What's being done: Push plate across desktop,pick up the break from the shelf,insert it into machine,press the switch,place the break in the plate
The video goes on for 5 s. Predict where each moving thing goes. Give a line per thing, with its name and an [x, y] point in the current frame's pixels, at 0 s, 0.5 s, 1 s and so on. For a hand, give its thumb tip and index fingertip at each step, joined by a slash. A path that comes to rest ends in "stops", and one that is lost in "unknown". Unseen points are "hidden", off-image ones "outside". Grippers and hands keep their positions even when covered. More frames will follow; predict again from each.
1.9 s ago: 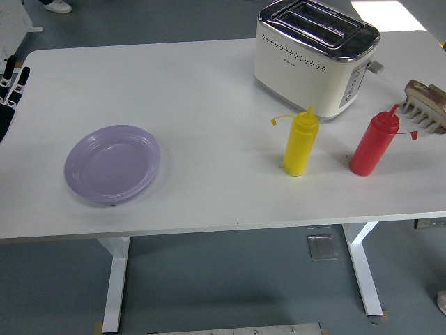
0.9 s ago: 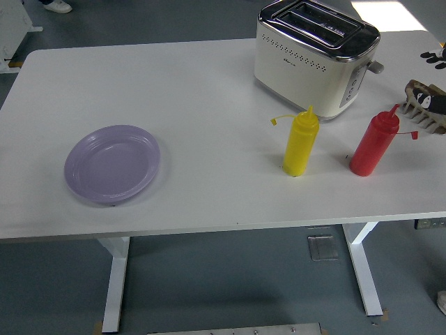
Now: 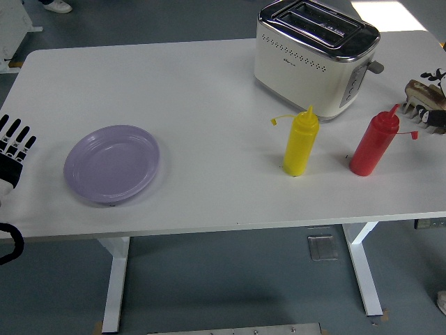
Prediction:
purple plate: [111, 164] [111, 164] [111, 164] [114, 165] [123, 165] [135, 167] [147, 170] [164, 173] [180, 177] [193, 181] [199, 182]
slice of bread: [428, 105] [428, 105] [428, 105] [428, 105] [427, 102] [428, 97] [429, 89] [428, 80] [427, 61] [423, 39] [409, 18]
left robot hand: [0, 117]/[6, 116] [0, 120]/[34, 121] [11, 121]/[49, 123] [24, 120]/[62, 122] [38, 118]/[74, 121] [53, 116]/[89, 121] [68, 116]/[103, 121] [88, 114]/[122, 121] [106, 112]/[140, 121] [120, 110]/[154, 120] [107, 101]/[143, 110]
right robot hand: [417, 107]/[421, 76] [414, 105]/[420, 74] [417, 99]/[417, 77] [420, 97]/[417, 79] [423, 91]/[418, 78] [430, 82]/[425, 71] [438, 71]/[433, 61] [443, 58]/[439, 48] [445, 41]/[444, 28] [445, 17]/[445, 8] outside

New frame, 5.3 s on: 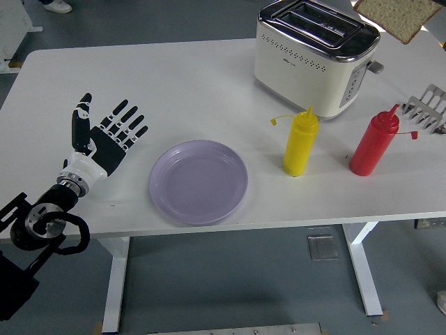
slice of bread: [398, 7] [357, 0] [329, 0] [321, 5] [322, 11] [320, 15] [317, 20] [312, 28] [309, 35] stops
left robot hand: [88, 94]/[126, 100] [24, 77]/[68, 77] [2, 75]/[49, 72] [0, 75]/[44, 71] [0, 74]/[43, 67] [0, 73]/[41, 59] [0, 72]/[43, 57] [0, 72]/[44, 56] [0, 73]/[46, 59] [0, 74]/[45, 58] [0, 75]/[42, 57]
right robot hand: outside outside outside outside [331, 0]/[333, 0] [322, 0]/[328, 0] [315, 1]/[322, 0] [305, 7]/[314, 1] [297, 8]/[310, 4] [331, 3]/[342, 1] outside

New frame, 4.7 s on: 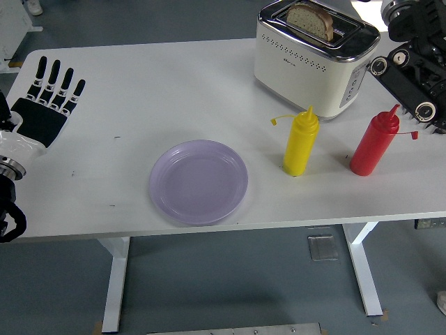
slice of bread: [309, 36] [309, 36] [309, 36] [309, 36] [309, 36] [308, 40] [307, 47] [307, 50] [307, 49] [309, 36] [309, 36]
gray toaster lever: hidden [375, 68] [375, 68] [375, 68] [374, 69] [372, 74] [367, 83] [365, 88] [366, 87] [374, 70] [374, 70]
right robot hand: [353, 0]/[362, 0] outside outside [390, 52]/[377, 45] [388, 68]/[374, 64] [384, 76]/[371, 72] [377, 86]/[366, 80] [374, 93]/[363, 87] [375, 91]/[363, 85] [388, 69]/[375, 59] [391, 30]/[378, 20]

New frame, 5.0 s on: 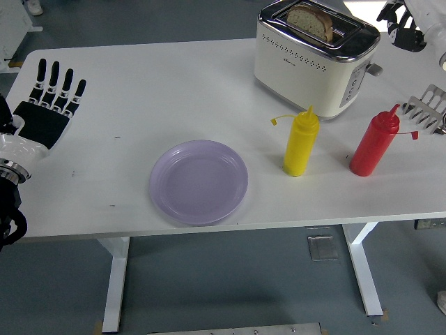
slice of bread: [309, 36] [309, 36] [309, 36] [309, 36] [309, 36] [309, 36] [311, 33] [311, 31] [315, 16] [316, 0] hidden
left robot hand: [0, 76]/[43, 59] [0, 78]/[40, 60] [0, 77]/[42, 64] [0, 77]/[45, 68] [1, 76]/[48, 69] [2, 75]/[49, 69] [3, 75]/[50, 69] [1, 76]/[47, 69] [0, 76]/[44, 68] stops
right robot hand: [391, 30]/[378, 20] [367, 7]/[367, 3] [327, 1]/[335, 0] [305, 12]/[316, 0] [294, 20]/[311, 0] [296, 23]/[313, 3] [306, 21]/[316, 5] [309, 18]/[317, 3] [314, 4]/[321, 0] [317, 0]/[324, 0] outside

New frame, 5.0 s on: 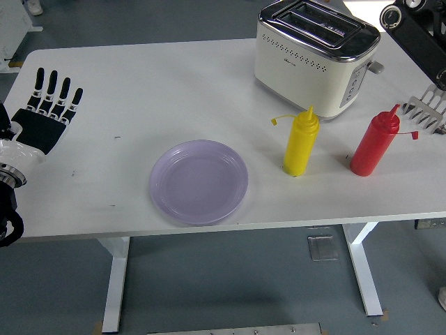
slice of bread: hidden hidden [209, 83] [193, 146] [193, 169] [190, 172] [189, 177] [191, 179] [194, 181] [196, 183] [198, 178]
left robot hand: [0, 80]/[40, 68] [0, 82]/[40, 71] [0, 83]/[39, 73] [0, 84]/[40, 74] [0, 84]/[41, 73] [0, 84]/[40, 73] [0, 85]/[29, 75] [0, 86]/[23, 80] [0, 86]/[29, 75] stops
right robot hand: outside outside [208, 57]/[210, 37] [187, 123]/[180, 103] [187, 145]/[182, 127] [186, 148]/[182, 130] [186, 152]/[182, 135] [187, 155]/[183, 138] [189, 157]/[184, 141] [192, 158]/[186, 142] [193, 155]/[183, 139]

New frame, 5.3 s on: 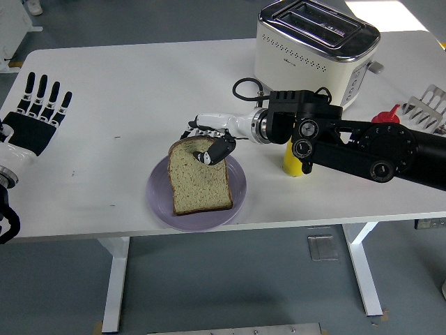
slice of bread: [199, 176] [200, 177] [200, 178] [201, 180] [201, 184] stops
left robot hand: [0, 85]/[32, 73] [0, 85]/[28, 72] [0, 86]/[23, 72] [0, 87]/[15, 74] [0, 86]/[13, 72] [0, 82]/[13, 66] [0, 78]/[17, 61] [0, 75]/[23, 57] [0, 71]/[28, 53] [0, 69]/[29, 51] [0, 68]/[30, 49]
right robot hand: [194, 154]/[181, 137] [195, 158]/[178, 132] [195, 163]/[179, 137] [196, 155]/[186, 138] [200, 144]/[191, 130] [214, 93]/[203, 74] [323, 49]/[312, 30] [430, 17]/[418, 0] [435, 20]/[417, 1] [442, 22]/[423, 0] [443, 23]/[424, 1]

